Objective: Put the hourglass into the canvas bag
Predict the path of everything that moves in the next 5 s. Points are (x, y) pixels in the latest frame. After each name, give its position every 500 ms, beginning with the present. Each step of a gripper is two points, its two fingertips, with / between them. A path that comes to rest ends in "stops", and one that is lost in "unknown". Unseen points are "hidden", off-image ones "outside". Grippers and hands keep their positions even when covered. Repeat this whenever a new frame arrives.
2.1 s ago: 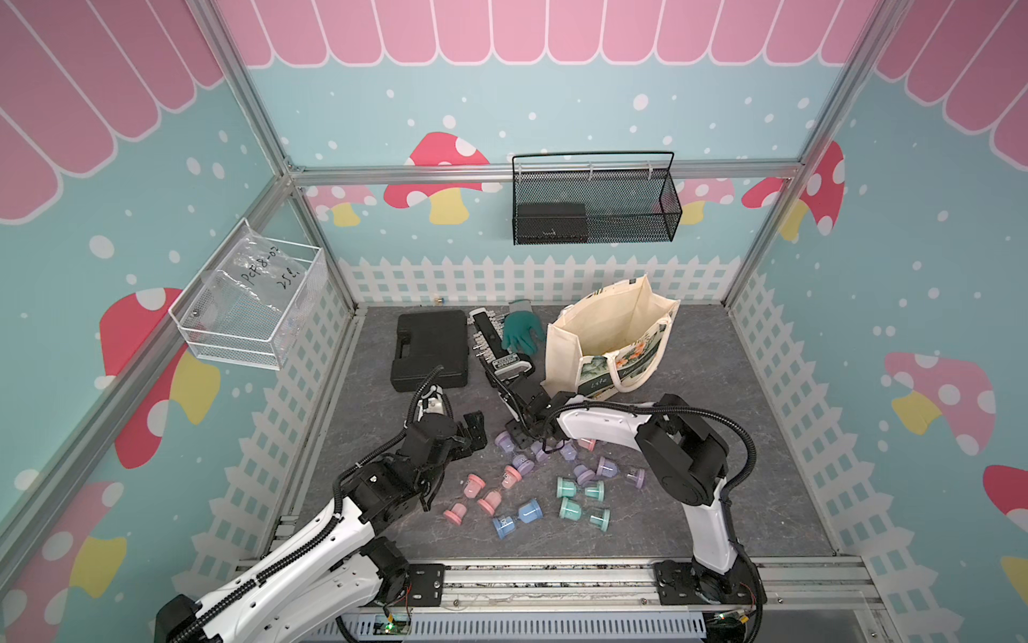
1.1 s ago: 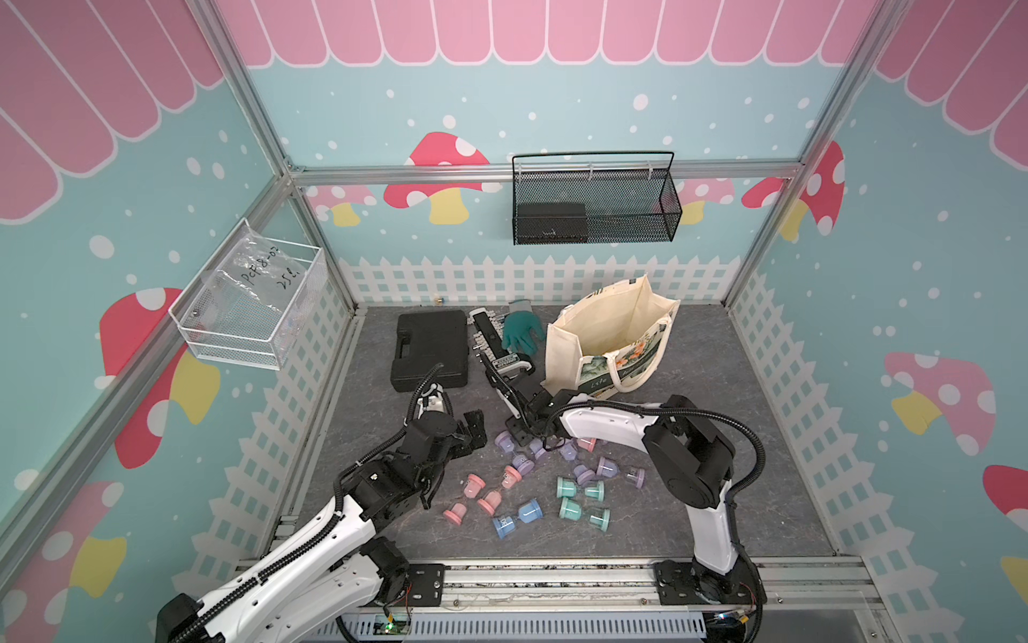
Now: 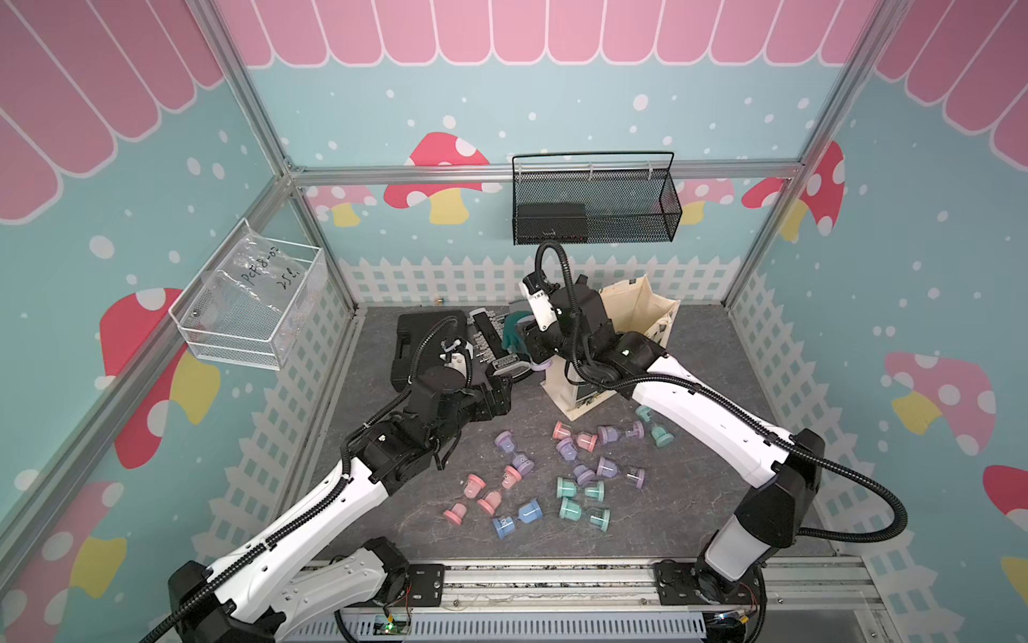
robot's left gripper: (469, 381)/(511, 380) (494, 371)/(535, 372) (515, 373)/(555, 376) (524, 374)/(563, 377) (523, 373)/(563, 377) (520, 370)/(560, 373) (520, 370)/(560, 373) (516, 371)/(556, 373) (478, 378)/(521, 373) (451, 407)/(491, 390) (457, 406)/(493, 380)
robot's right gripper: (517, 326)/(535, 317) (575, 288)/(594, 282) (602, 297)/(621, 294) (597, 332)/(614, 328) (595, 345)/(611, 342) (593, 343)/(613, 339) (591, 328)/(617, 324) (588, 305)/(618, 299) (538, 353)/(568, 339) (502, 429)/(528, 414) (496, 455)/(522, 442)

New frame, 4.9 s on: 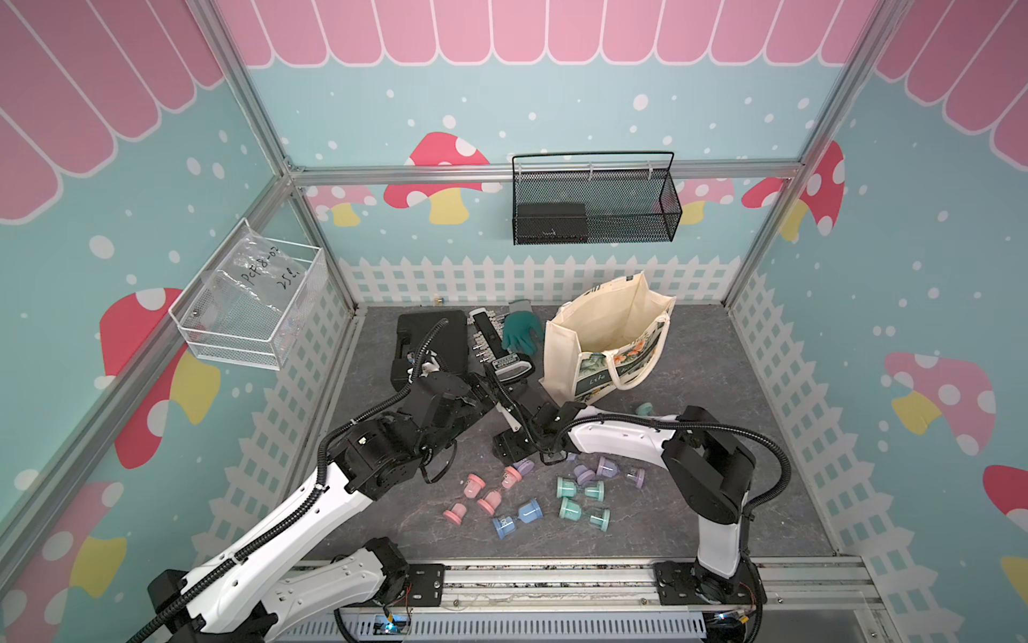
purple hourglass: (514, 452) (514, 452) (514, 452) (518, 438) (527, 402) (536, 367) (583, 324) (607, 304) (604, 321) hidden hidden
robot's left gripper: (455, 408)/(492, 383) (463, 395)/(498, 366) (464, 395)/(501, 367) (459, 393)/(496, 365) (452, 387)/(486, 359) (440, 379)/(476, 356) (471, 361)/(512, 351) (507, 361)/(548, 377) (521, 367)/(554, 402) (521, 371)/(553, 409) (477, 358)/(522, 374)
robot's right gripper: (494, 452)/(521, 438) (495, 449)/(517, 438) (499, 442)/(512, 435) (497, 434)/(511, 427) (500, 419)/(515, 411) (514, 356)/(530, 349) (563, 291)/(581, 287) (594, 282)/(611, 279) (593, 305)/(608, 302) (585, 321)/(600, 317) (583, 325)/(597, 321)

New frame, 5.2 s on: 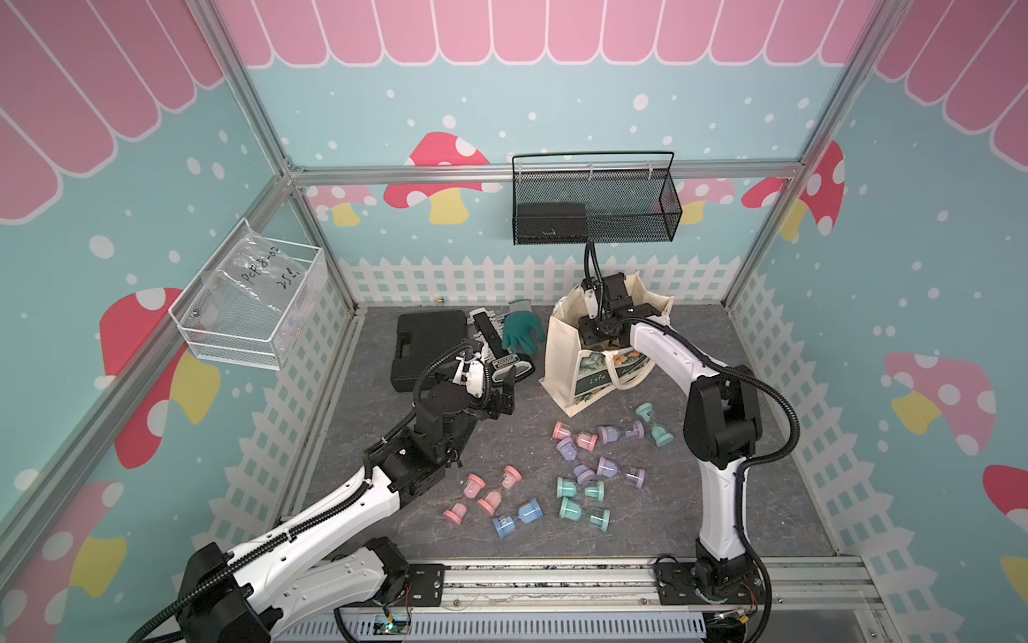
purple hourglass: (575, 461) (575, 461) (575, 461) (575, 461) (575, 461) (575, 461) (575, 461) (575, 461) (574, 461) (572, 459) (565, 427)
robot's left gripper: (468, 357)/(515, 370) (474, 357)/(519, 375) (482, 361)/(525, 385) (472, 372)/(515, 393) (460, 394)/(502, 409) (454, 409)/(495, 421) (462, 414)/(501, 430) (465, 415)/(504, 432) (466, 414)/(504, 433) stops
robot's right gripper: (582, 330)/(596, 326) (578, 332)/(599, 326) (576, 316)/(604, 308) (573, 299)/(606, 289) (527, 368)/(556, 349) (532, 424)/(558, 408) (545, 443)/(566, 432) (552, 455)/(571, 446) (552, 453)/(567, 445) (551, 452)/(566, 445) (538, 423)/(553, 415)

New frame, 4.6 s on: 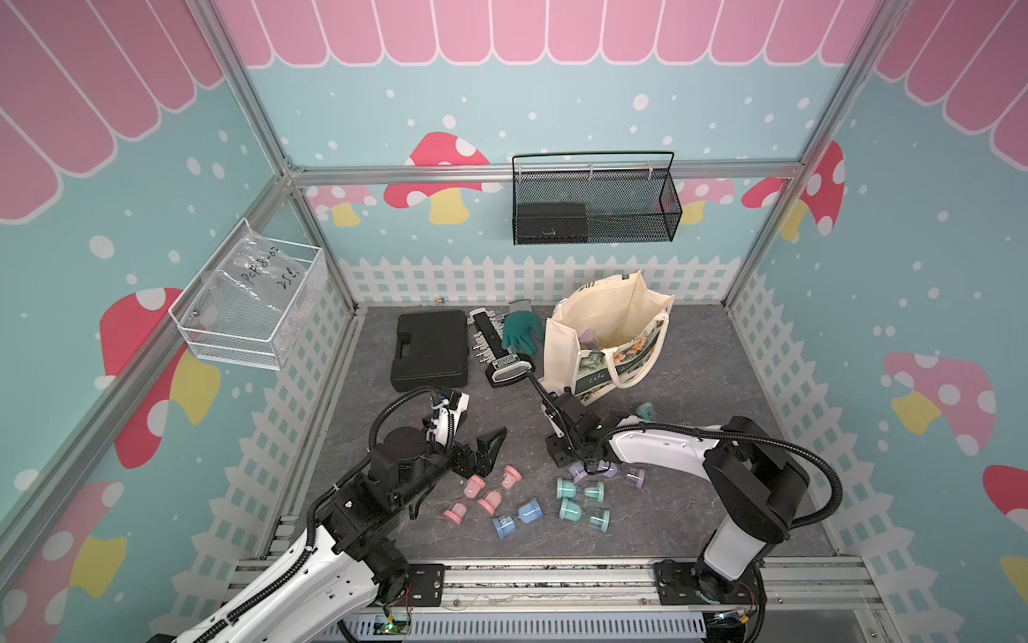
purple hourglass: (572, 458) (564, 419) (556, 379) (587, 337) (607, 315) hidden hidden hidden hidden hidden hidden
robot's left gripper: (468, 413)/(506, 433) (475, 410)/(511, 436) (482, 399)/(517, 428) (496, 379)/(531, 410) (516, 367)/(549, 398) (526, 360)/(559, 391) (528, 359)/(561, 390) (528, 358)/(561, 389) (521, 357)/(555, 386) (497, 367)/(534, 389) (498, 378)/(535, 389)
robot's right gripper: (550, 450)/(565, 442) (534, 414)/(550, 405) (523, 354)/(540, 344) (571, 280)/(591, 273) (594, 297)/(612, 293) (592, 323)/(608, 319) (592, 323)/(608, 319) (587, 320)/(611, 314) (585, 295)/(613, 289) (582, 317)/(613, 307) (573, 403)/(601, 386)

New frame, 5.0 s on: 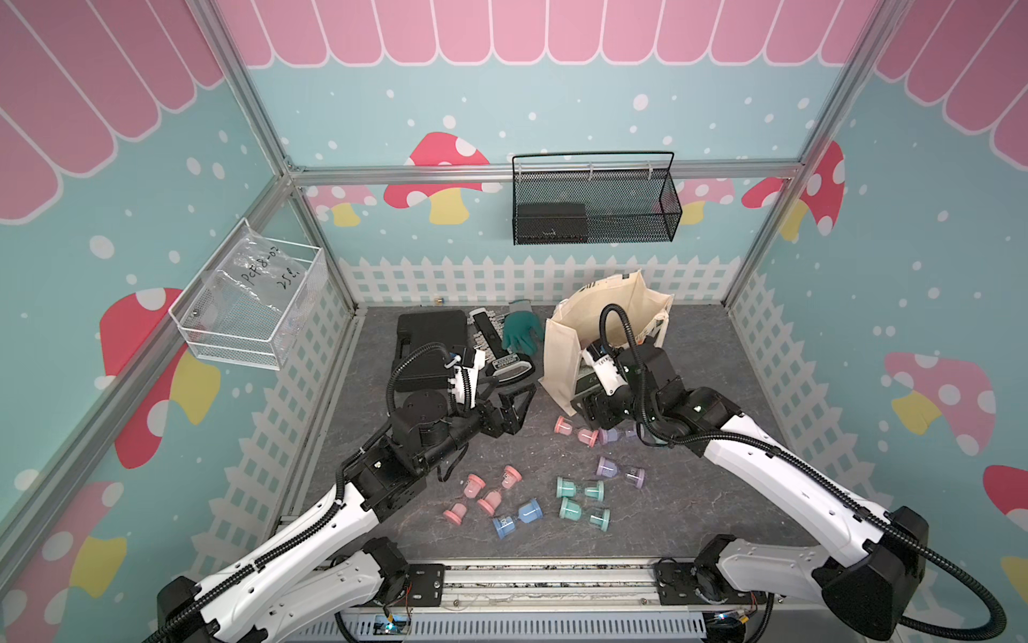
pink hourglass: (575, 431) (575, 431) (575, 431) (573, 437) (571, 440) (568, 432) (564, 395) (577, 337) (593, 305) (588, 320) hidden
robot's left gripper: (498, 378)/(535, 389) (498, 384)/(535, 384) (490, 382)/(529, 378) (490, 380)/(528, 376) (490, 380)/(528, 375) (487, 378)/(526, 374) (478, 369)/(519, 367) (486, 362)/(529, 367) (508, 357)/(551, 365) stops
robot's right gripper: (573, 403)/(601, 386) (560, 440)/(585, 423) (558, 440)/(581, 425) (556, 437)/(574, 424) (557, 434)/(568, 426) (552, 429)/(564, 421) (545, 391)/(558, 383) (558, 331)/(573, 324) (578, 299)/(593, 294) (577, 307)/(591, 303) (576, 326)/(589, 322)

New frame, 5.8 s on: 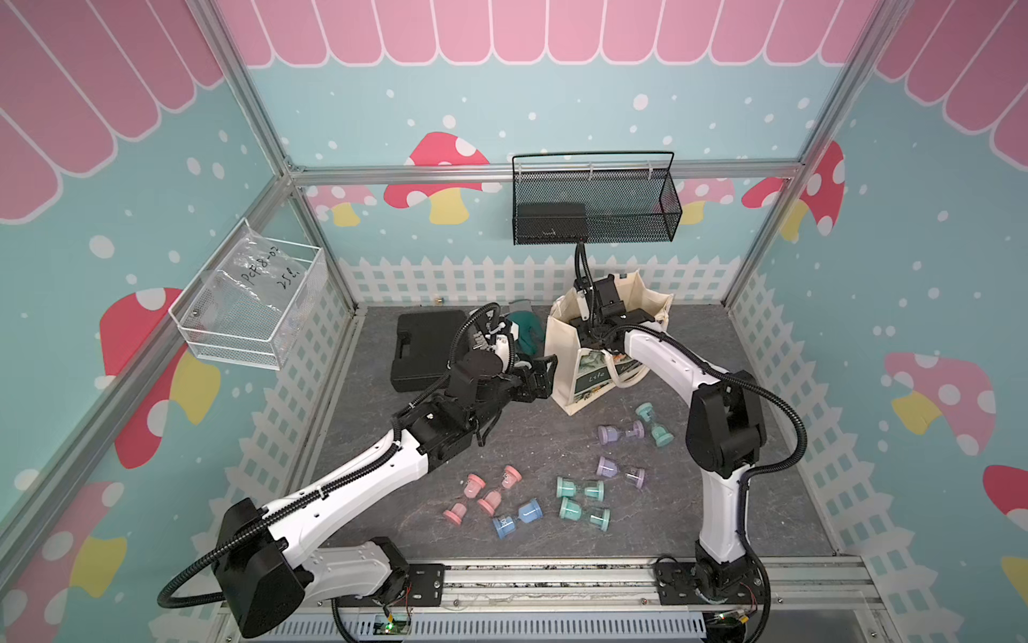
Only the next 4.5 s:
robot's left gripper: (515, 355)/(556, 361) (516, 355)/(557, 361) (519, 365)/(559, 373) (535, 379)/(574, 391) (552, 392)/(589, 405) stops
robot's right gripper: (574, 329)/(595, 323) (577, 299)/(604, 291) (605, 311)/(637, 307) (643, 366)/(678, 368) (647, 409)/(678, 416) (646, 415)/(672, 423) (642, 427)/(664, 434) (636, 428)/(655, 434) stops

